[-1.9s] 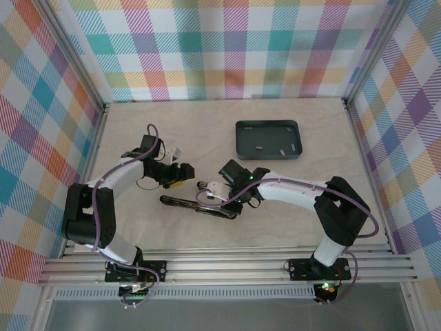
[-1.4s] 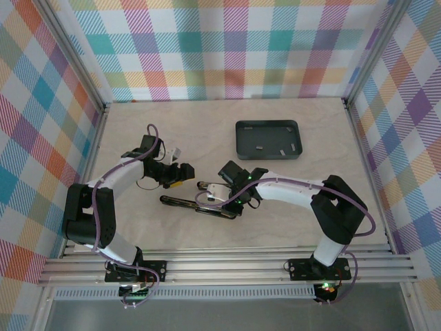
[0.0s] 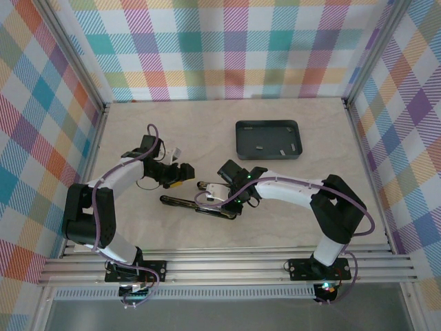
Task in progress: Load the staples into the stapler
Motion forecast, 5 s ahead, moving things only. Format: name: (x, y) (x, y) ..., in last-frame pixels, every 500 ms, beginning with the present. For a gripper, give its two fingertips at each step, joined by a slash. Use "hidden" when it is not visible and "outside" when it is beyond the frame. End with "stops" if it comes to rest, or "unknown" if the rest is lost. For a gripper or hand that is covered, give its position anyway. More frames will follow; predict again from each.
robot's left gripper: (182, 183)/(195, 178) (182, 183)/(195, 178) (182, 183)/(195, 178) (182, 183)/(195, 178) (180, 180)/(193, 178) (178, 172)/(184, 186) (167, 187)/(164, 203) (167, 188)/(163, 203) (167, 194)/(163, 207) (166, 194)/(163, 204) (165, 195)/(163, 203)
robot's right gripper: (223, 210)/(224, 207) (224, 211)/(225, 208) (224, 213)/(225, 208) (224, 213)/(225, 207) (223, 209)/(226, 200) (226, 193)/(235, 189) (230, 205)/(240, 206) (229, 209)/(237, 211) (230, 214)/(237, 216) (229, 211)/(237, 213) (230, 204)/(236, 207)

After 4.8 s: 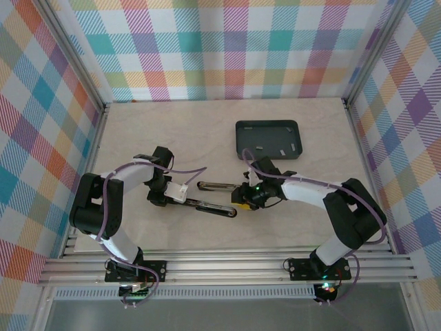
black stapler: (199, 206) (199, 206) (199, 206) (202, 204) (206, 203) (209, 204) (210, 207) (211, 208) (210, 208) (206, 209) (189, 214)
robot's left gripper: (165, 195)/(163, 203) (165, 195)/(162, 203) (164, 193)/(162, 199) (168, 182)/(166, 186) (187, 179)/(186, 184) (223, 190)/(222, 194) (230, 200)/(230, 202) (226, 191)/(228, 203) (190, 190)/(203, 195) (181, 202)/(195, 202) (174, 198)/(188, 196)
robot's right gripper: (231, 203)/(238, 206) (231, 207)/(236, 210) (231, 210)/(235, 211) (229, 210)/(233, 211) (228, 209)/(232, 211) (227, 205)/(230, 206) (234, 208)/(240, 210) (237, 204)/(245, 207) (223, 200)/(232, 202) (222, 203)/(228, 205) (204, 206)/(210, 208)

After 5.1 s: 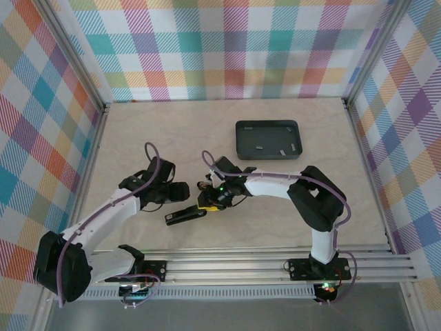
robot's left gripper: (170, 195)/(185, 193) (180, 173)/(192, 179) (193, 180)/(195, 192) (202, 181)/(202, 193) (203, 183)/(202, 190) (202, 184)/(202, 189) (205, 172)/(204, 178) (218, 165)/(218, 171) (228, 169)/(228, 174) (248, 175)/(249, 181) (252, 176)/(254, 186)
robot's right gripper: (200, 207)/(207, 208) (213, 188)/(223, 190) (263, 180)/(273, 186) (270, 186)/(277, 192) (268, 188)/(274, 193) (266, 188)/(270, 192) (262, 188)/(265, 191) (254, 188)/(258, 191) (251, 185)/(255, 188) (248, 184)/(252, 188) (260, 188)/(265, 193)

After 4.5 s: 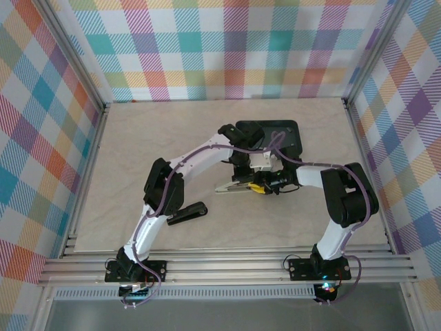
black stapler: (187, 213) (187, 213) (187, 213) (187, 213) (187, 213) (187, 213) (187, 214) (205, 211) (220, 209) (228, 209) (229, 209)
robot's left gripper: (248, 175)/(249, 180) (252, 176)/(254, 186) (232, 161)/(243, 167) (204, 177)/(218, 177) (204, 178)/(218, 178) (198, 190)/(212, 203) (189, 206)/(196, 215) (204, 206)/(206, 211) (234, 202)/(234, 208) (235, 202)/(236, 214) (206, 147)/(223, 166)
robot's right gripper: (248, 184)/(252, 188) (260, 188)/(265, 193) (256, 175)/(263, 180) (250, 178)/(255, 181) (249, 180)/(254, 183) (252, 169)/(262, 173) (255, 176)/(264, 180) (265, 174)/(272, 178) (283, 176)/(290, 181) (283, 177)/(290, 182) (292, 162)/(308, 167)

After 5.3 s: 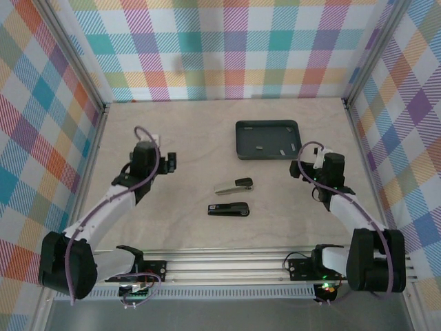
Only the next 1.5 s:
robot's left gripper: (144, 154)/(170, 155) (135, 168)/(159, 165) stops
robot's right gripper: (295, 163)/(318, 166) (292, 160)/(314, 159) (289, 161)/(311, 160) (289, 161)/(311, 160)

